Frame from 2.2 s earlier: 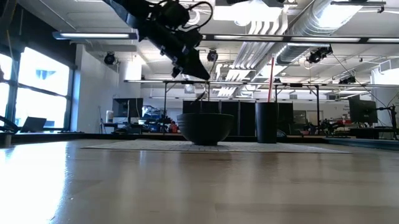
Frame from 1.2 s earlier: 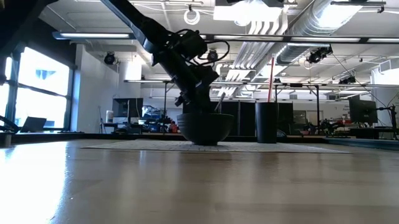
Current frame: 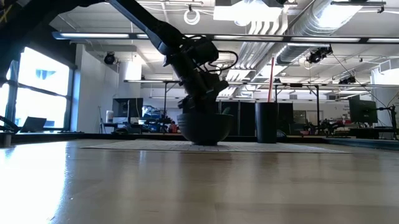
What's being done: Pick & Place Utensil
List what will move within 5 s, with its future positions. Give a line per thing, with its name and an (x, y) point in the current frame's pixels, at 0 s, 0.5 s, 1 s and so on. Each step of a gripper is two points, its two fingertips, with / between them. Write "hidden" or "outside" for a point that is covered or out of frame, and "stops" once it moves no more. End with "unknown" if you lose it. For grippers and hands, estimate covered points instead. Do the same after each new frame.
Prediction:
thin dark utensil: hidden hidden hidden hidden hidden hidden hidden hidden (15, 109) (93, 94) (169, 89)
robot's left gripper: (213, 120)/(215, 119) (181, 78)/(182, 77) (54, 67)/(52, 62) outside outside outside outside outside outside (113, 85)/(113, 85) (174, 82)/(174, 82)
robot's right gripper: outside outside outside (202, 7)/(209, 15) outside/(189, 9) (171, 4)/(181, 14) outside/(182, 9) outside/(187, 2) outside outside outside

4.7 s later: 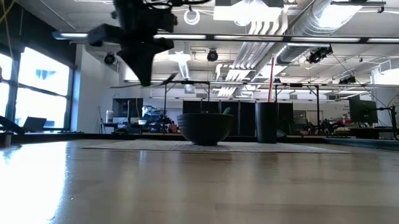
thin dark utensil: (145, 84) (185, 93) (191, 101) (197, 109) (200, 115) hidden hidden hidden hidden hidden hidden
robot's left gripper: (145, 84)/(145, 84) (182, 91)/(182, 91) (190, 112)/(190, 112) (201, 114)/(201, 114) (201, 114)/(201, 114) (200, 113)/(200, 113) (180, 59)/(180, 58) (140, 54)/(140, 54) (107, 33)/(107, 33) (94, 27)/(94, 27) (95, 34)/(95, 34)
robot's right gripper: outside (271, 8)/(276, 16) (272, 58)/(277, 62) (262, 53)/(268, 58) (262, 52)/(267, 58) (263, 53)/(268, 59) (251, 35)/(255, 45) (231, 36)/(237, 45) (210, 56)/(211, 61) (271, 28)/(271, 28) (298, 43)/(297, 43)

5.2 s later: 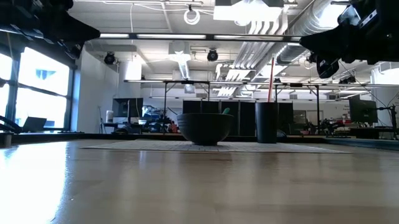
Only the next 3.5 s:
red straw: (269, 100) (269, 100) (269, 100) (272, 100) (275, 102) stops
robot's left gripper: (100, 36)/(100, 36) (103, 50)/(102, 50) (97, 47)/(97, 47) (113, 53)/(113, 53) (111, 75)/(111, 75) stops
robot's right gripper: (300, 40)/(300, 41) (298, 58)/(298, 58) (298, 64)/(298, 64) stops

